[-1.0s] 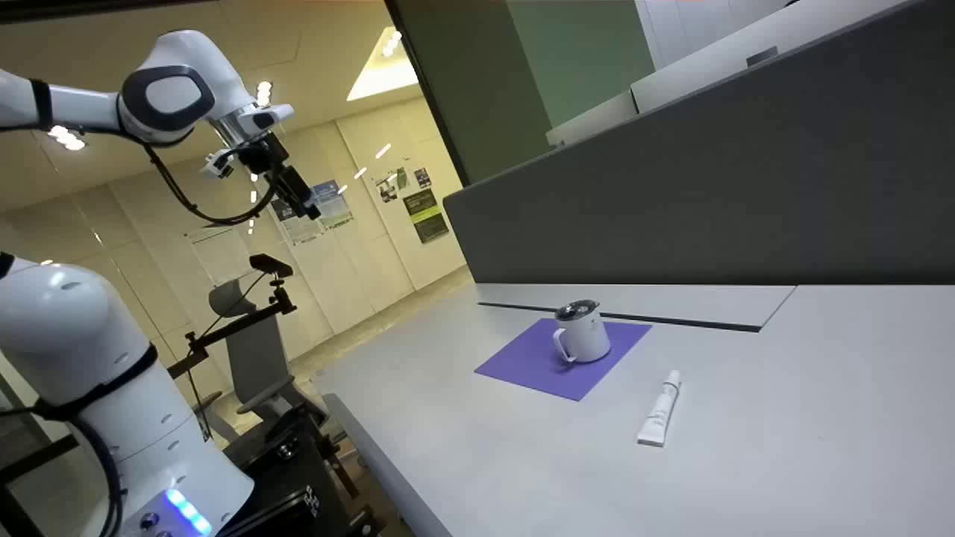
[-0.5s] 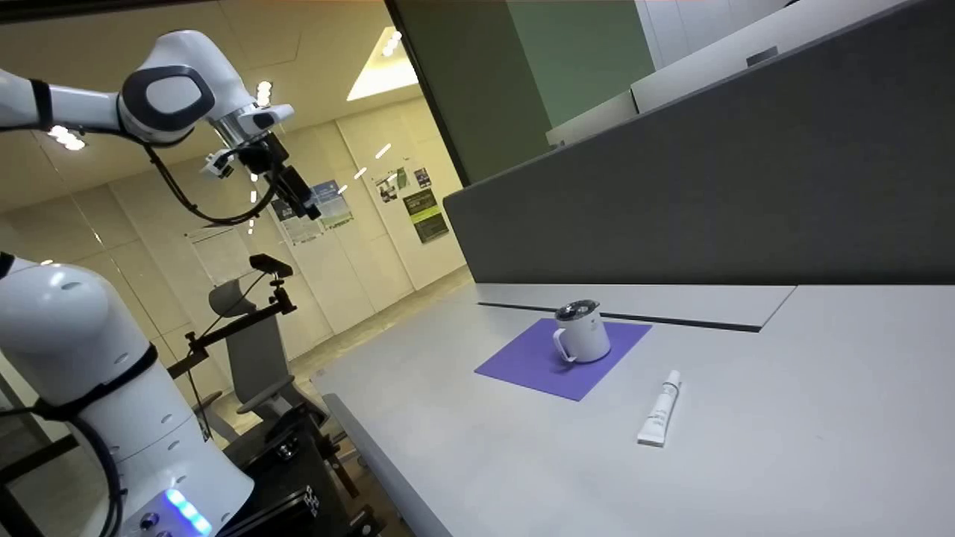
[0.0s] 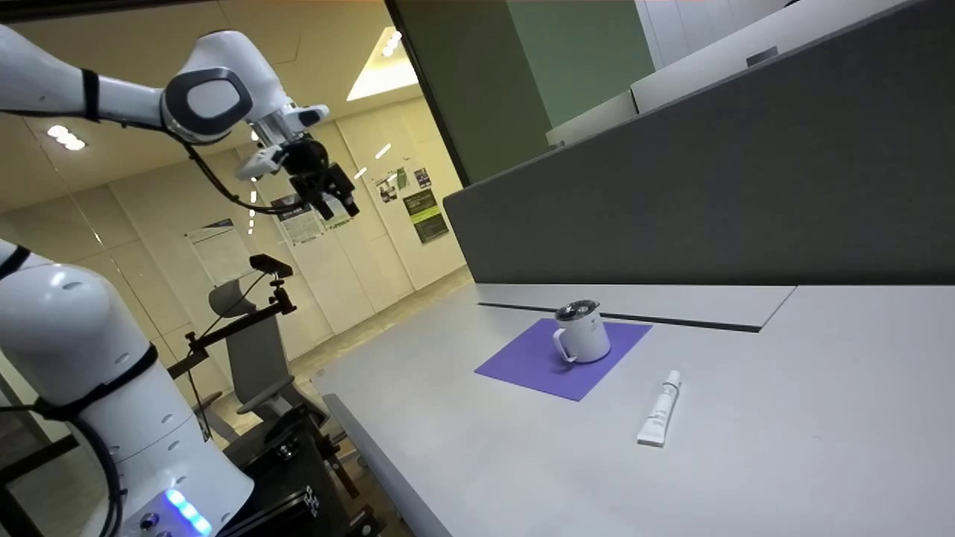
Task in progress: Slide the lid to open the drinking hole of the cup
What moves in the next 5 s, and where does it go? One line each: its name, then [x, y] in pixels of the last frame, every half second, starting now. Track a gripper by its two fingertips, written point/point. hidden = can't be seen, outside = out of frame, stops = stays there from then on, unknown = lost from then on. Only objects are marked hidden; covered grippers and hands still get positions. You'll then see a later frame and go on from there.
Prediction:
black robot gripper: [330, 218]/[355, 213] [402, 234]/[435, 223] [452, 242]/[488, 222] [461, 243]/[494, 226] [497, 257]/[521, 245] [526, 272]/[538, 265] [546, 284]/[550, 281] [550, 291]/[554, 287] [554, 299]/[559, 295] [563, 312]/[567, 307] [566, 313]/[571, 309]

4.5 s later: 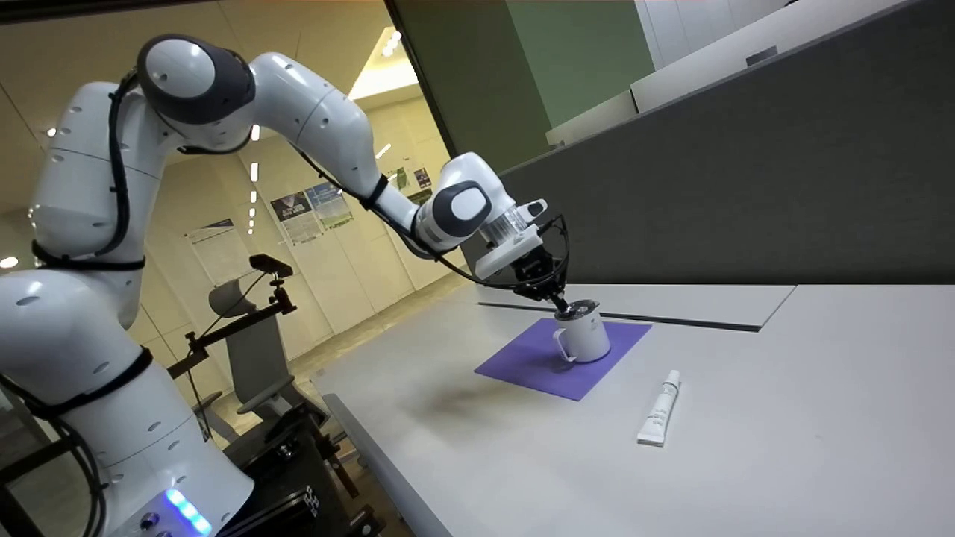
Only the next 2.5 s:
black robot gripper: [563, 312]/[567, 307] [565, 313]/[570, 309] [568, 314]/[574, 311] [565, 305]/[575, 300] [551, 275]/[571, 266] [536, 256]/[572, 242]

